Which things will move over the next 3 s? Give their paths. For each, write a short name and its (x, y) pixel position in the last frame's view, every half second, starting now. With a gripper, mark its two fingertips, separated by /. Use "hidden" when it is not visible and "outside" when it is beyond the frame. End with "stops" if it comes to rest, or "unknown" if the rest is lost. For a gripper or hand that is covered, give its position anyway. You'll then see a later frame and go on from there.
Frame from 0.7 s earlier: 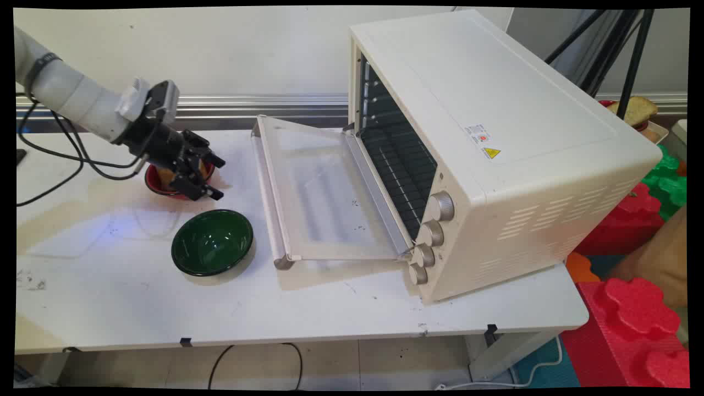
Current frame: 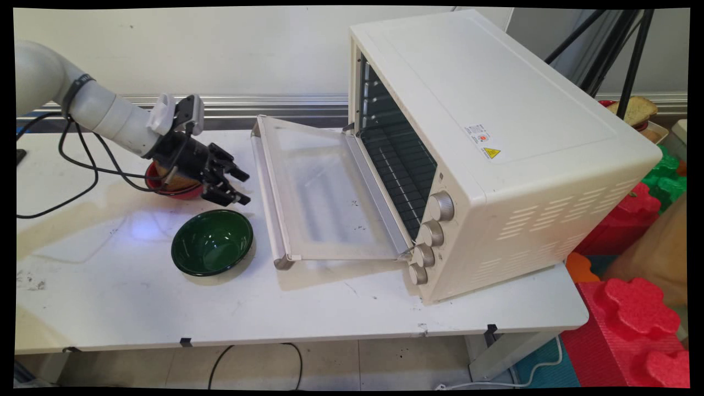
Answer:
glass toaster oven door: (322, 189) (324, 186) (326, 183) (330, 176) (341, 166) (361, 155) (381, 147)
black robot gripper: (248, 177)/(248, 201) (260, 174)/(260, 191) (273, 171)/(272, 181) (288, 163)/(287, 168) (309, 146)/(307, 151) (322, 137)/(320, 142) (323, 135)/(321, 141)

